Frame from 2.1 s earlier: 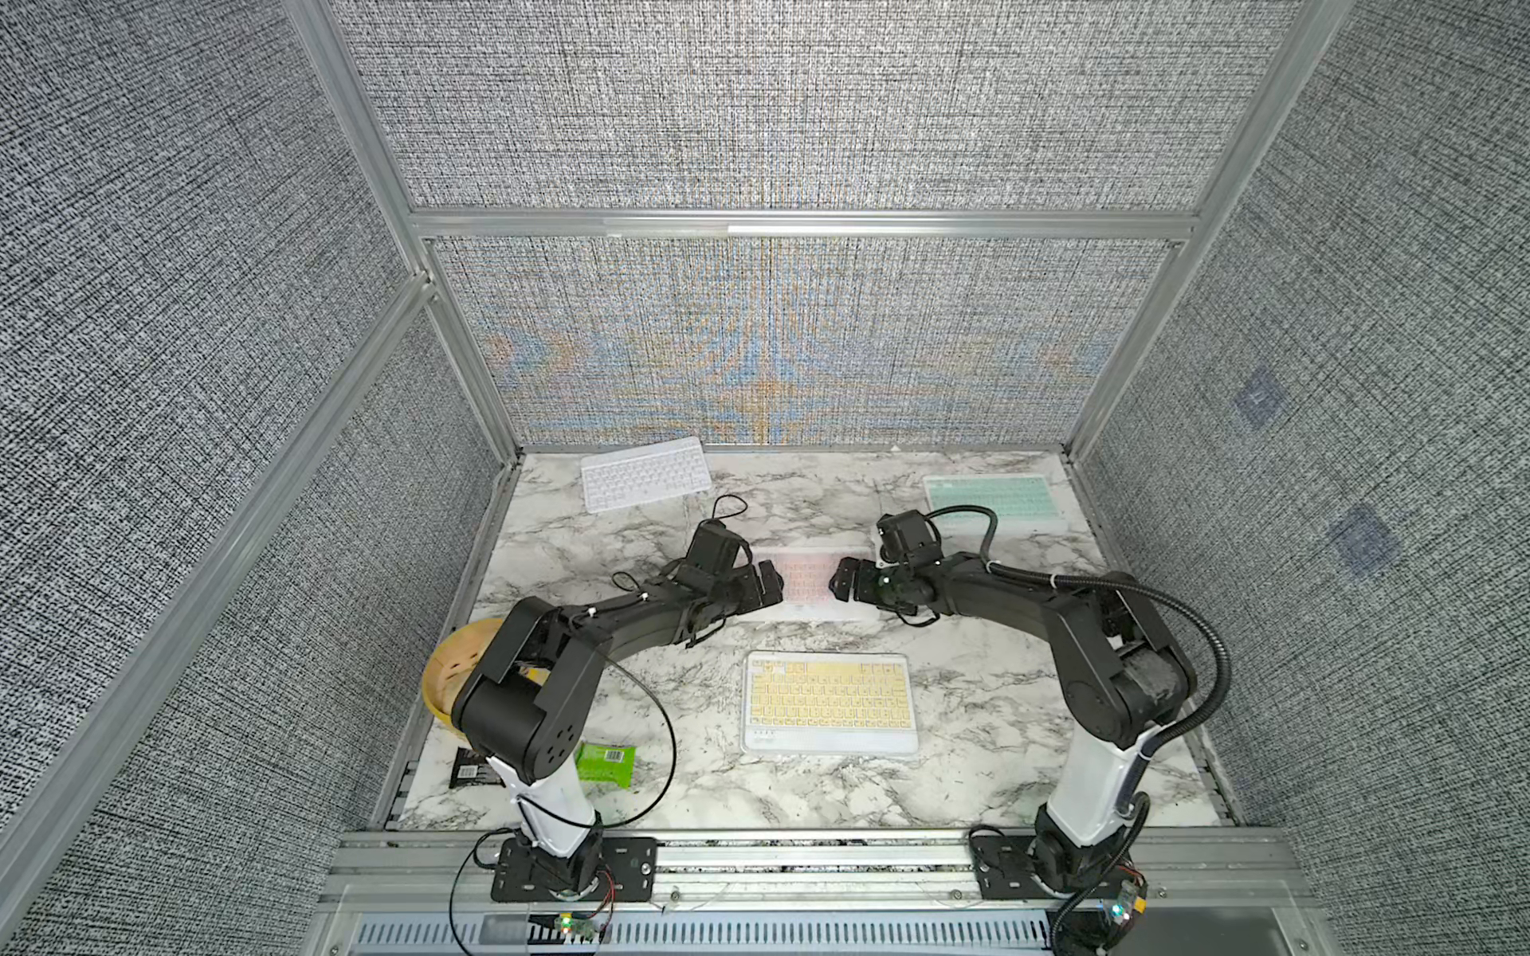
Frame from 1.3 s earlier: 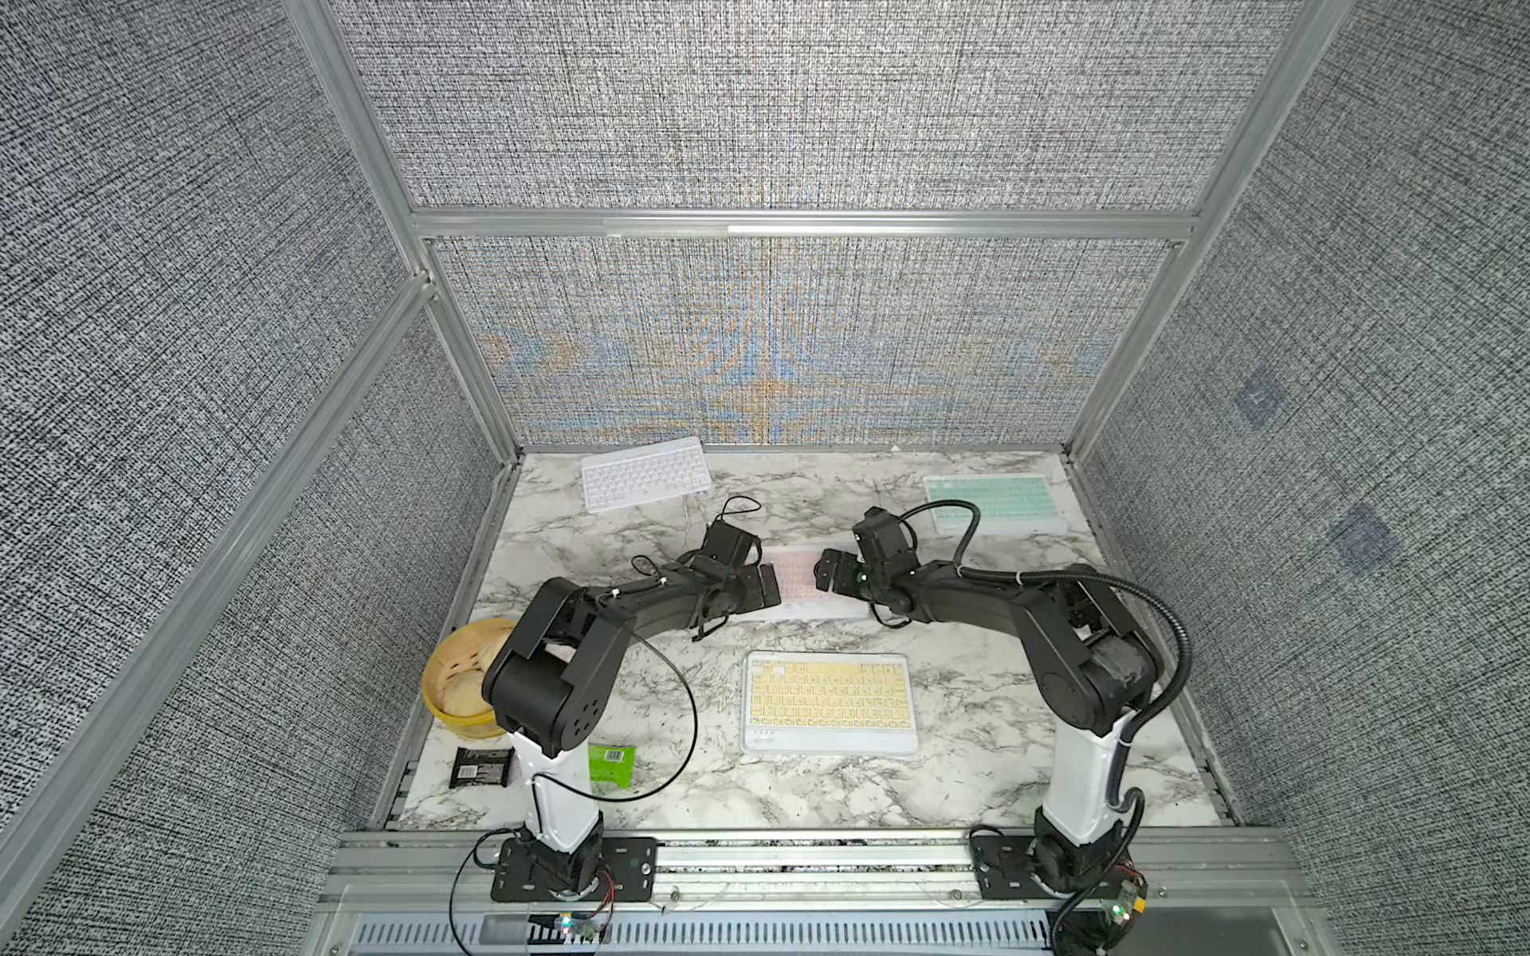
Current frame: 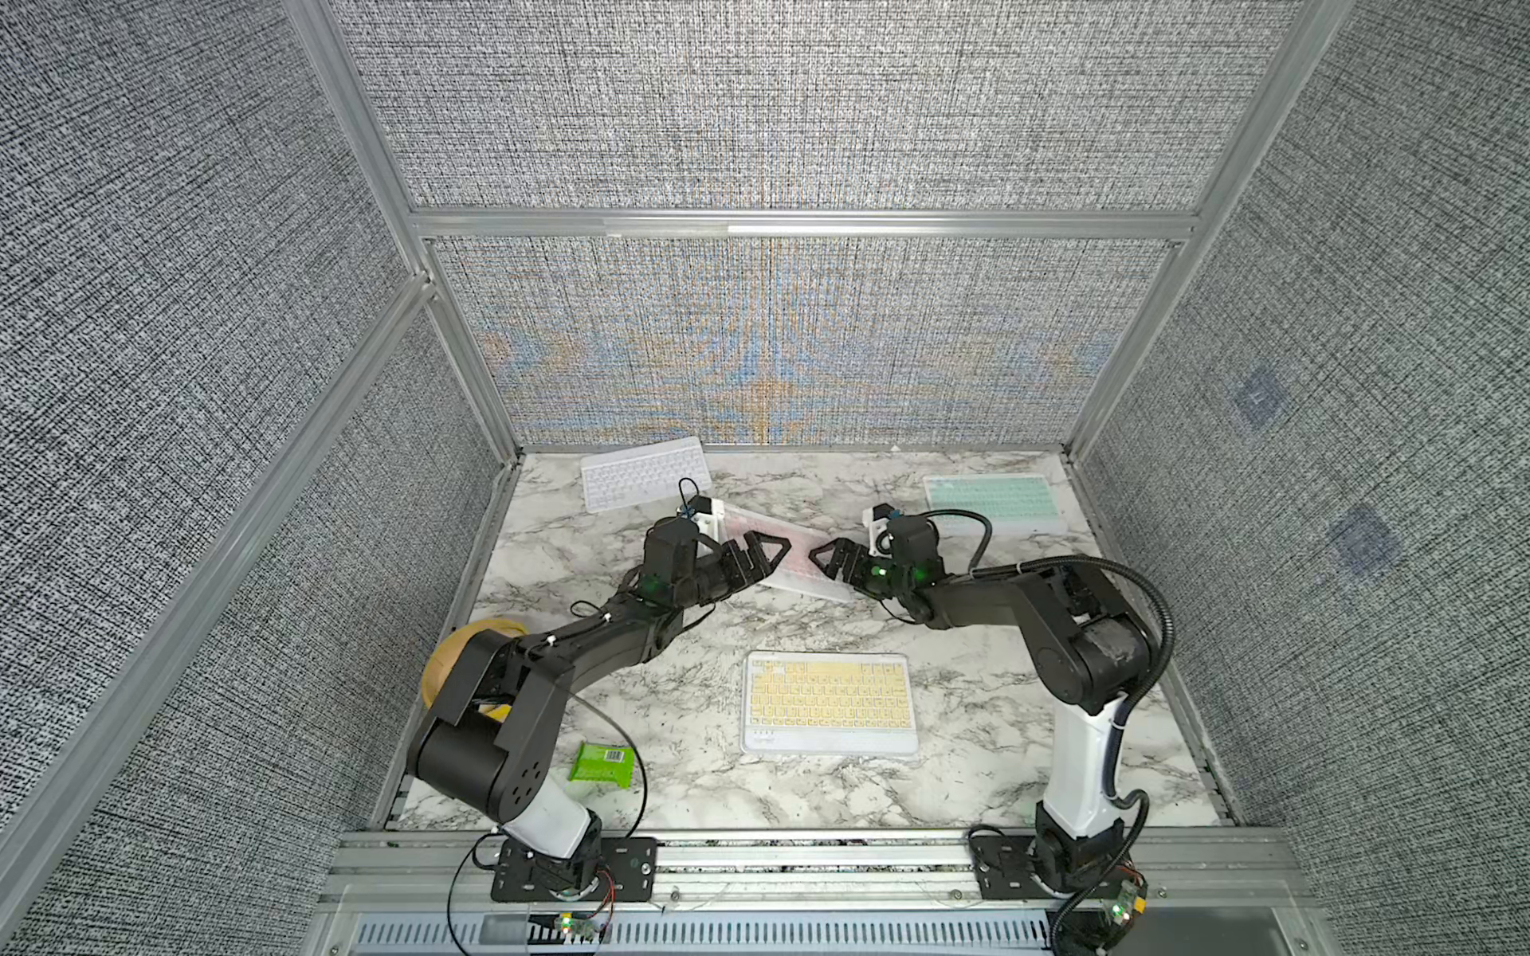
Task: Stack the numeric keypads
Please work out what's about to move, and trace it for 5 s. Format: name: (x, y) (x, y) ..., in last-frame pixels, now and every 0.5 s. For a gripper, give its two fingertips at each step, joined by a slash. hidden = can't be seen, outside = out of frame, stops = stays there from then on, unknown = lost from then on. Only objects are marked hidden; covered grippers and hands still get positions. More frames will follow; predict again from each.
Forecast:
pink keyboard: (789, 552) (781, 555) (780, 559) (782, 559) (789, 559) (799, 597) (812, 631) (826, 664) (832, 684) stops
robot's left gripper: (754, 563)/(787, 544) (745, 574)/(767, 563) (732, 574)/(757, 564) (749, 578)/(757, 574) (751, 569)/(755, 567) (754, 598)/(756, 596) (754, 648)/(756, 647) (778, 703)/(779, 701) stops
robot's right gripper: (812, 560)/(843, 577) (811, 563)/(841, 579) (812, 562)/(841, 578) (814, 566)/(843, 583) (859, 522)/(890, 536) (903, 577)/(942, 593) (911, 606)/(948, 628) (904, 625)/(939, 646) (900, 648)/(937, 670) (880, 668)/(920, 687) (870, 672)/(914, 689)

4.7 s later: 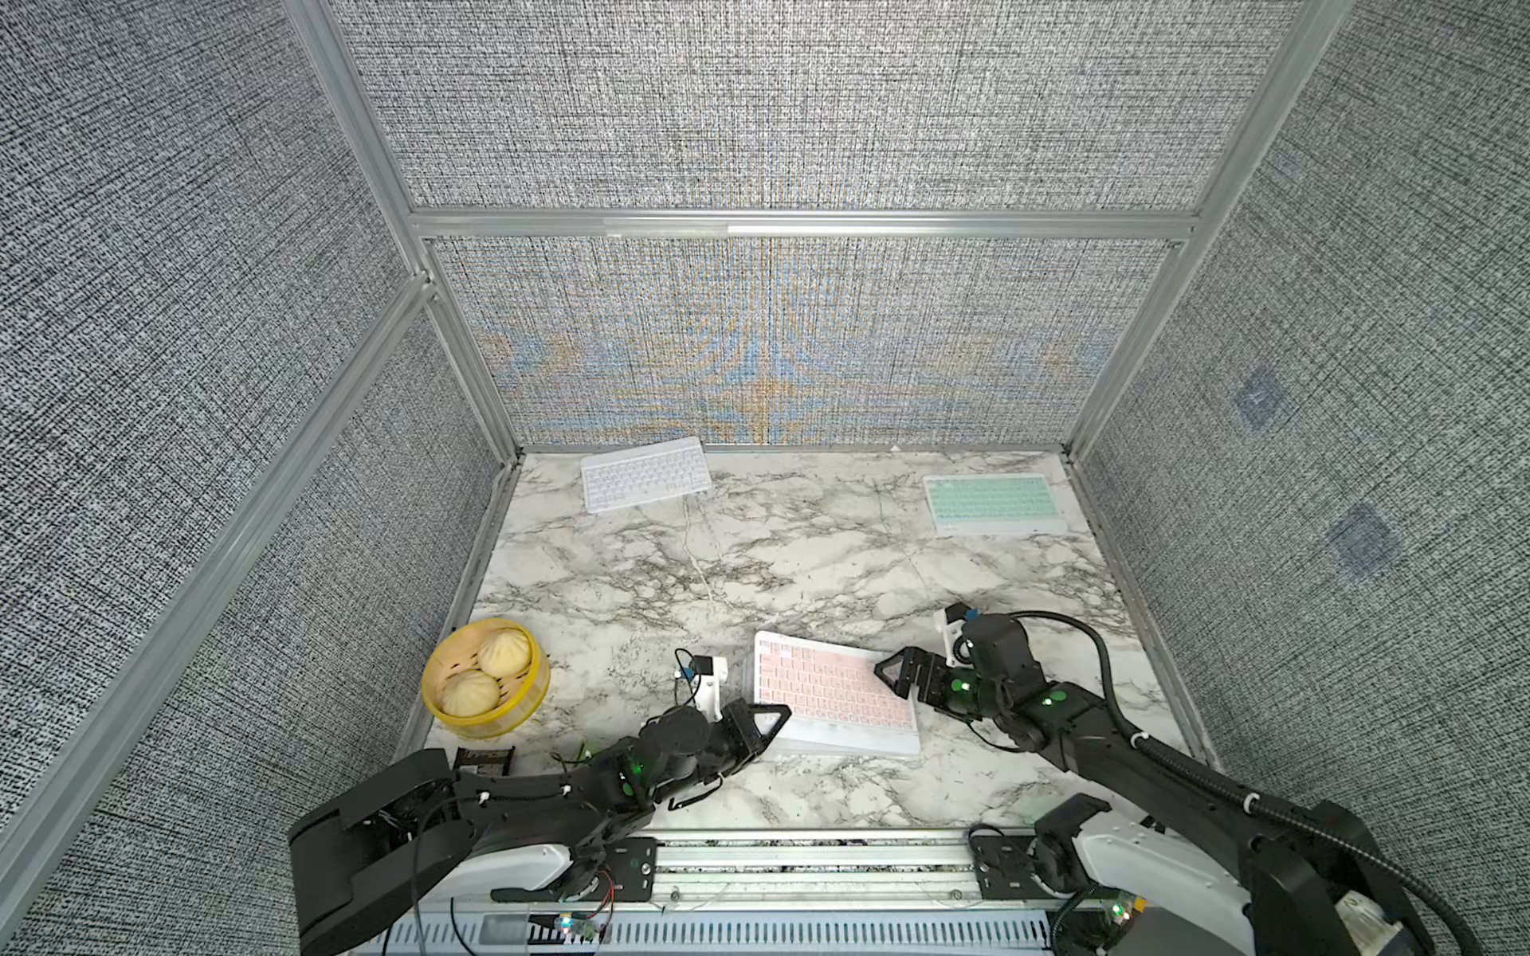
robot's left gripper: (786, 713)/(788, 711) (773, 722)/(785, 714) (768, 723)/(783, 713) (752, 726)/(775, 711) (751, 721)/(778, 706) (748, 719)/(788, 699) (748, 723)/(796, 702) (743, 724)/(794, 703) (707, 690)/(763, 669) (695, 622)/(752, 605) (715, 584)/(767, 568)
robot's right gripper: (875, 669)/(918, 687) (869, 672)/(913, 688) (862, 677)/(908, 693) (861, 676)/(908, 690) (856, 673)/(904, 687) (856, 672)/(903, 687) (858, 671)/(906, 685) (857, 671)/(905, 686) (859, 650)/(910, 664) (895, 519)/(944, 536) (959, 460)/(997, 488)

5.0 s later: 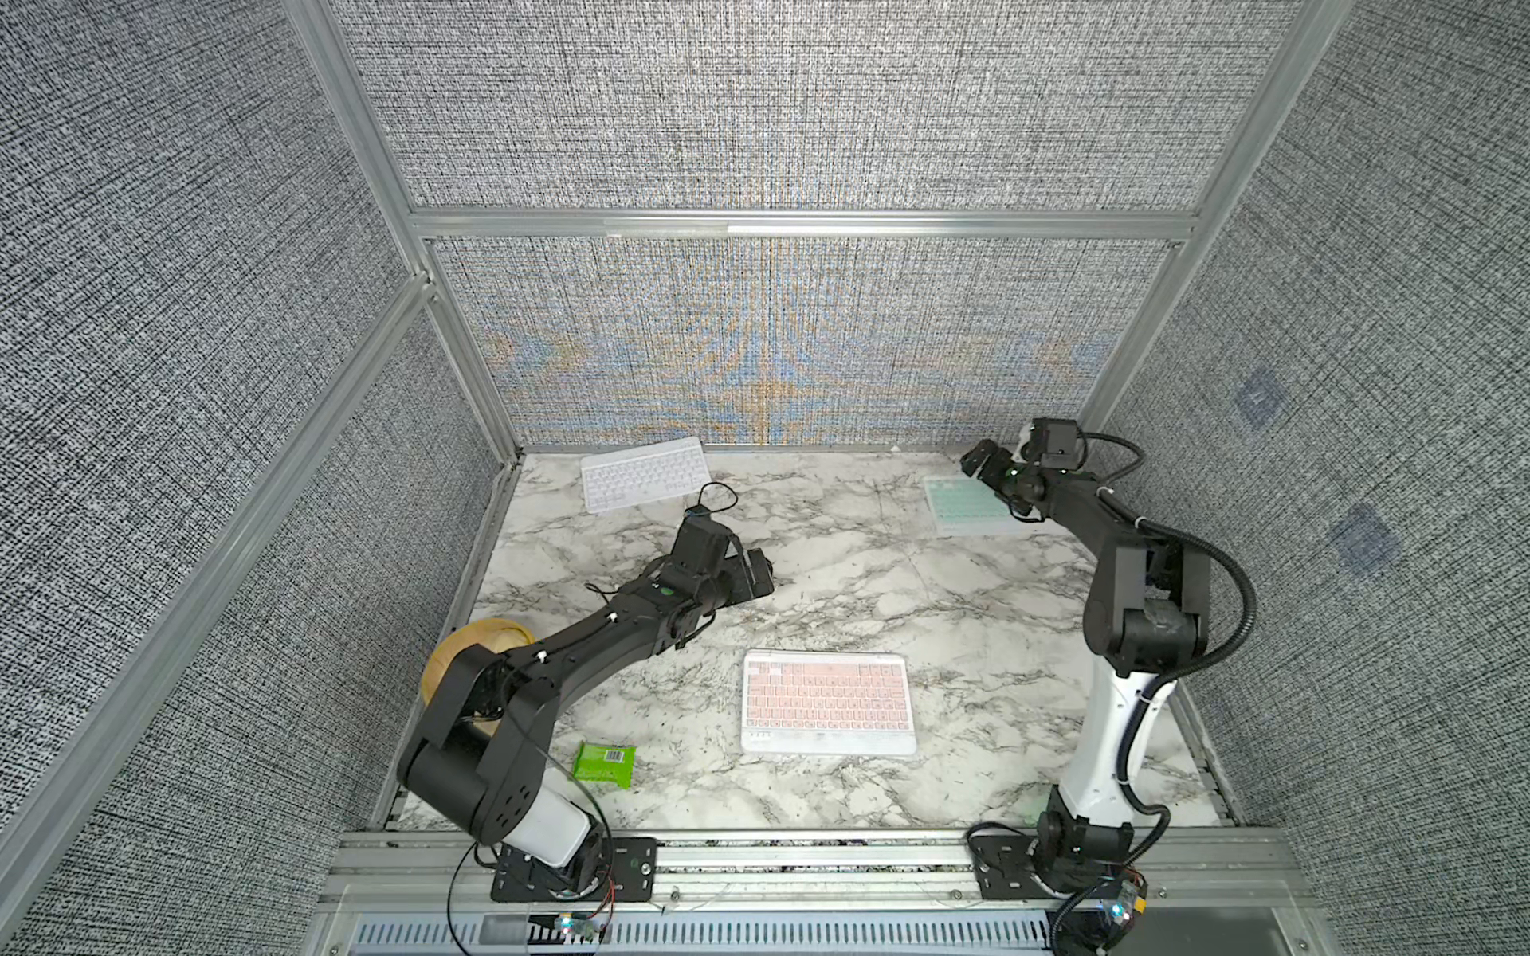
mint green keyboard: (994, 504) (994, 504) (993, 504) (961, 507) (883, 514) (816, 532) (801, 574) (800, 581) (797, 583) (790, 589) (779, 595)
robot's left gripper: (716, 582)/(769, 566) (745, 566)/(794, 551) (751, 564)/(798, 548) (748, 562)/(794, 544) (755, 538)/(796, 518) (746, 537)/(787, 516) (734, 582)/(777, 564) (717, 607)/(764, 588) (728, 618)/(773, 598) (709, 634)/(758, 614) (712, 635)/(758, 609)
robot's right gripper: (965, 457)/(1002, 486) (1037, 460)/(1061, 498) (1047, 455)/(1069, 494) (989, 455)/(1015, 488) (910, 477)/(940, 505) (841, 502)/(872, 522) (837, 555)/(871, 574) (848, 573)/(884, 593) (825, 566)/(862, 582) (819, 581)/(852, 597) (812, 584)/(846, 597)

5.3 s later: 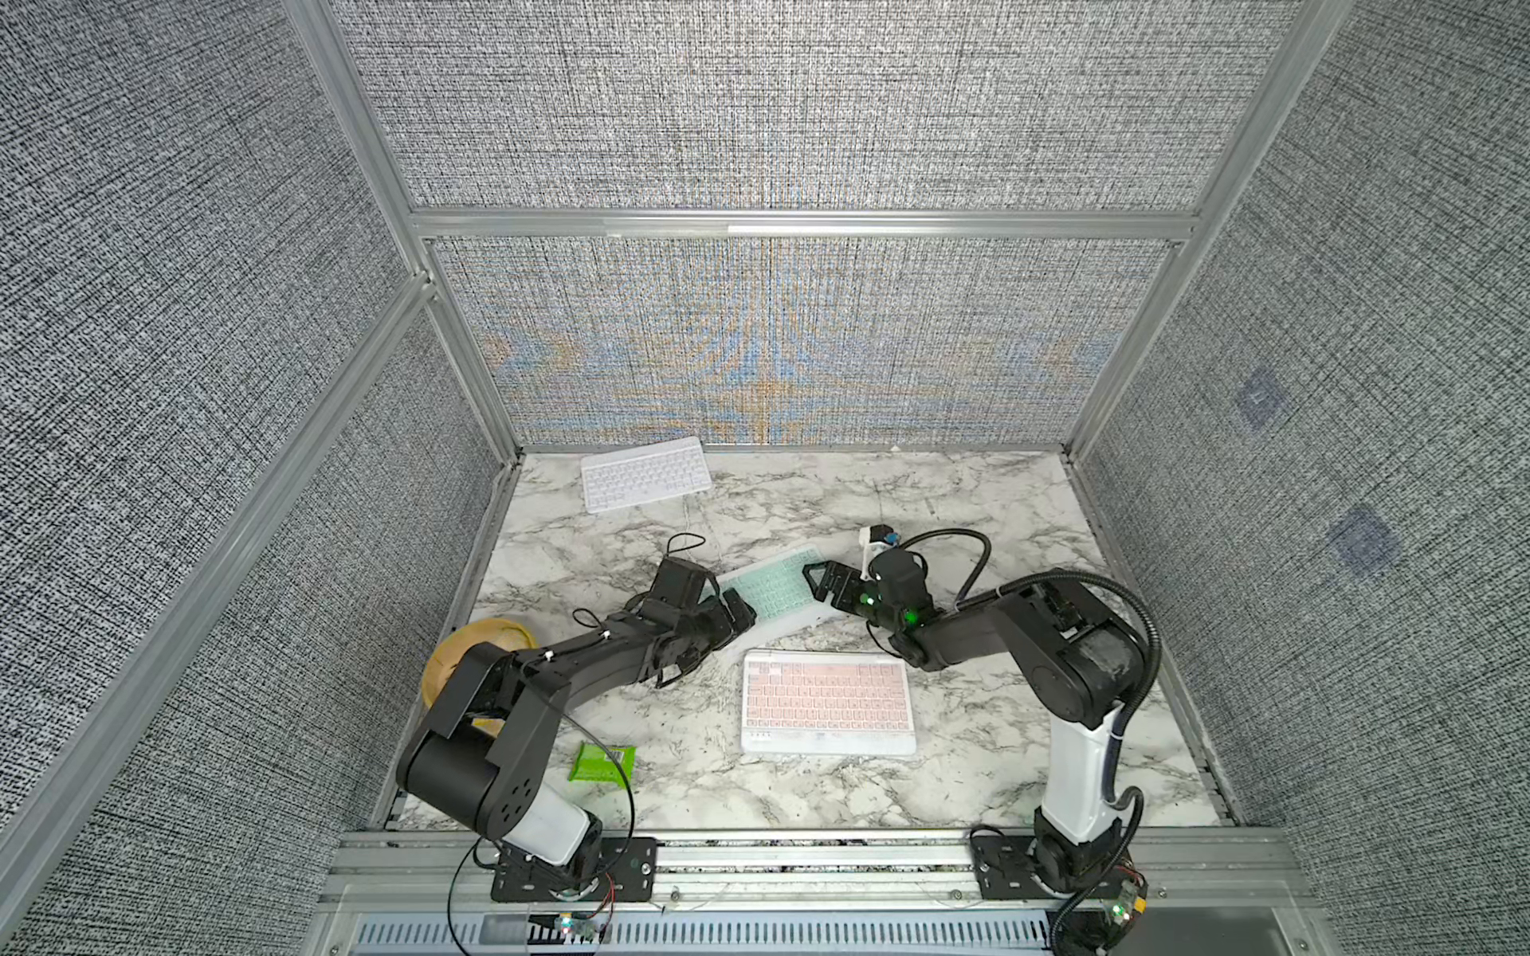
mint green keyboard: (772, 597) (752, 603) (731, 609) (764, 599) (796, 589) (815, 583) (811, 585) (810, 586) (810, 584) (815, 579) (820, 576)
robot's left gripper: (714, 645)/(757, 613) (733, 603)/(769, 571) (632, 674)/(684, 641) (668, 643)/(714, 612) (742, 597)/(786, 575) (743, 611)/(787, 589) (747, 618)/(792, 595) (742, 625)/(788, 602) (749, 625)/(793, 599) (758, 618)/(796, 585) (764, 610)/(797, 574)
robot's right gripper: (804, 579)/(839, 592) (788, 597)/(817, 611) (779, 597)/(812, 609) (780, 596)/(813, 607) (844, 575)/(880, 592) (856, 578)/(890, 598) stops

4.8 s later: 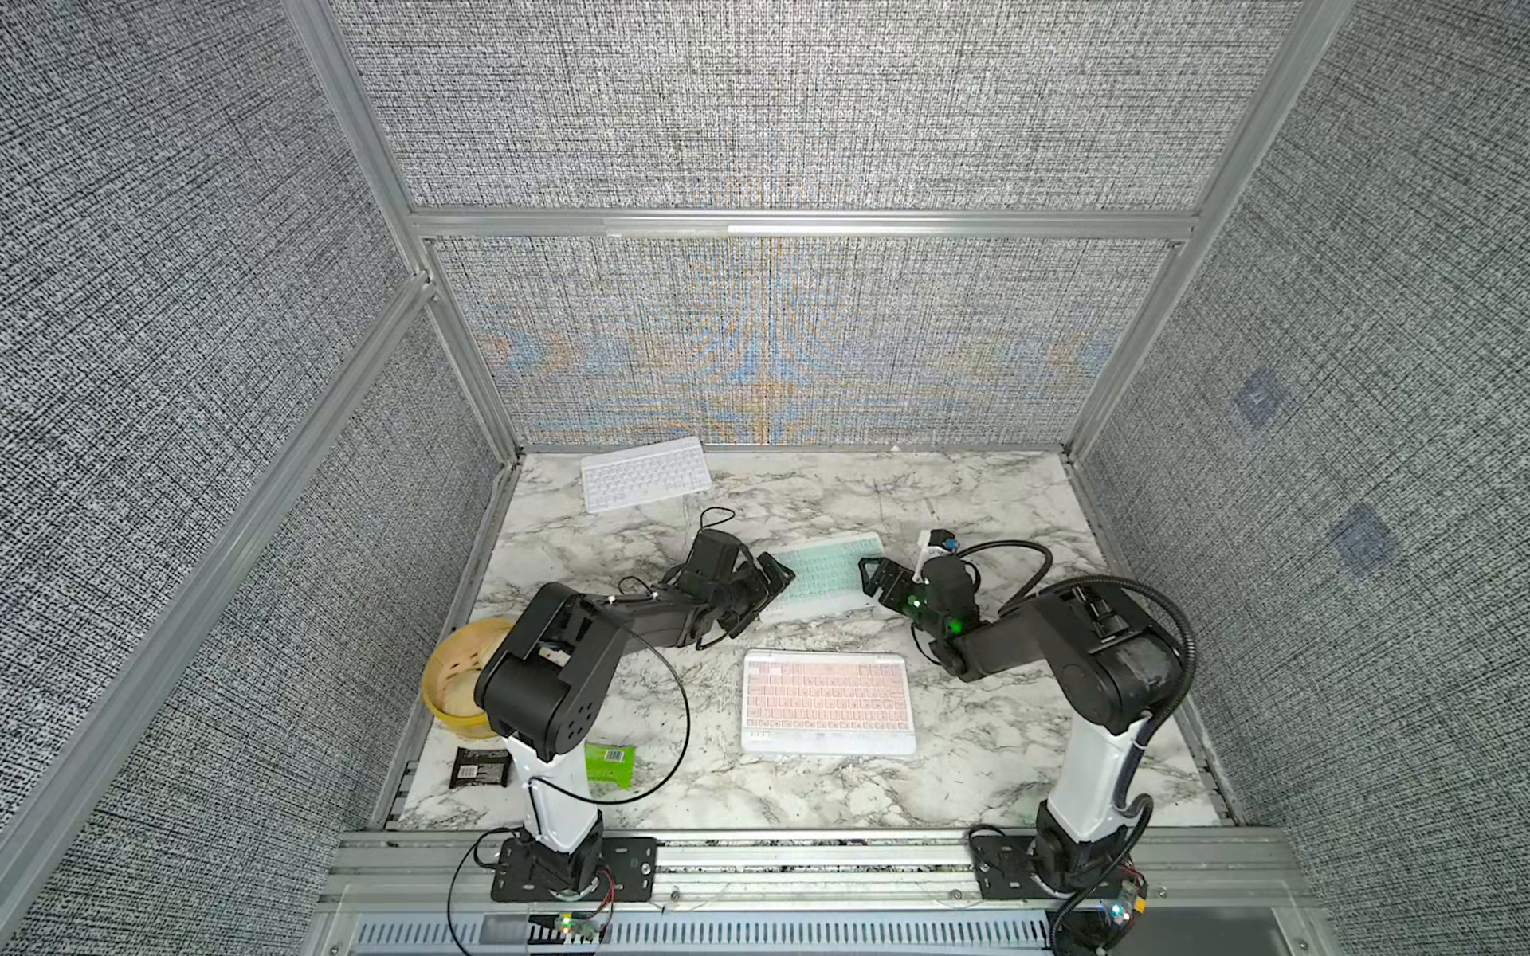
mint green keyboard: (820, 576) (820, 576) (821, 563) (842, 536) (861, 515) (857, 510) (849, 513) (844, 515) (840, 506) (840, 495) (842, 492)
robot's left gripper: (763, 610)/(797, 575) (765, 607)/(798, 571) (767, 591)/(801, 556) (796, 531)/(825, 506) (844, 509)/(857, 494) (850, 515)/(864, 493) (841, 513)/(848, 507) (828, 515)/(832, 512) (823, 513)/(826, 509) (821, 502)/(823, 497) (818, 499)/(823, 482)
robot's right gripper: (859, 572)/(894, 590) (859, 569)/(894, 587) (860, 566)/(894, 585) (876, 552)/(902, 576) (872, 551)/(879, 577) (872, 558)/(874, 585) (874, 557)/(876, 585) (878, 571)/(885, 604) (886, 541)/(887, 566) (886, 520)/(885, 533) (889, 508)/(888, 511)

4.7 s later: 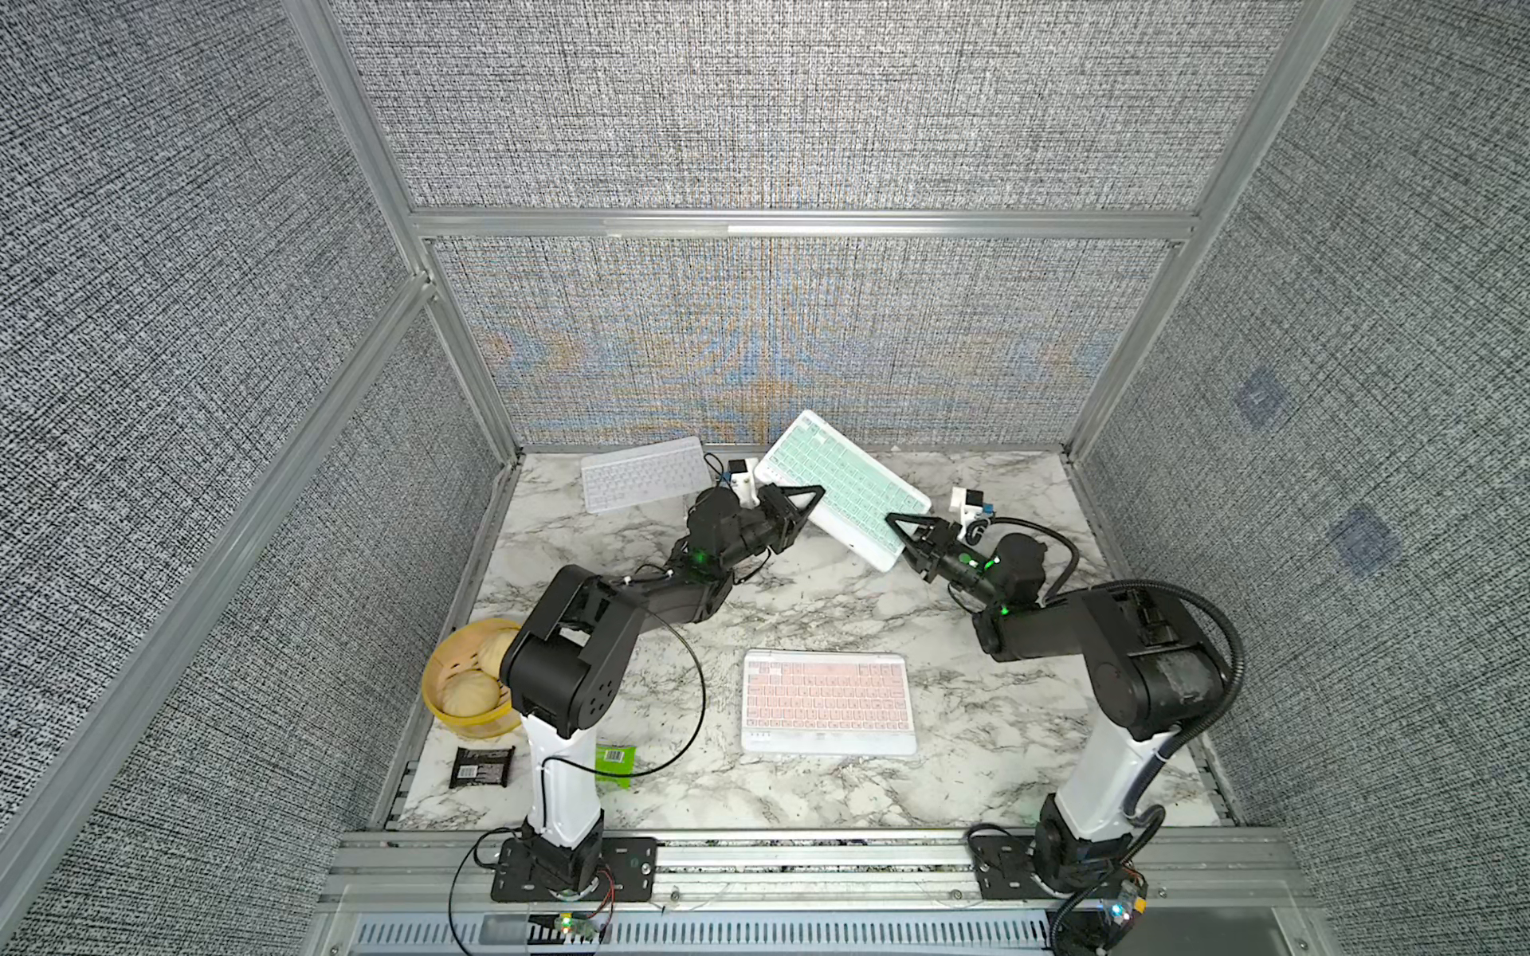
mint green keyboard: (841, 490) (843, 494) (844, 497) (838, 597) (836, 679) (833, 691) stops
robot's left gripper: (821, 495)/(823, 490) (812, 508)/(822, 482) (757, 523)/(791, 502) (668, 566)/(722, 552) (651, 581)/(707, 565) (648, 582)/(704, 565) (648, 585)/(704, 566) stops
robot's right gripper: (889, 514)/(888, 522) (889, 506)/(889, 508) (895, 509)/(895, 510) (887, 592)/(887, 593) (889, 680)/(889, 680) (881, 675)/(882, 676) (877, 678)/(878, 679) (875, 680)/(876, 682) (875, 676)/(875, 678) (875, 679)/(876, 681) (880, 679)/(889, 691)

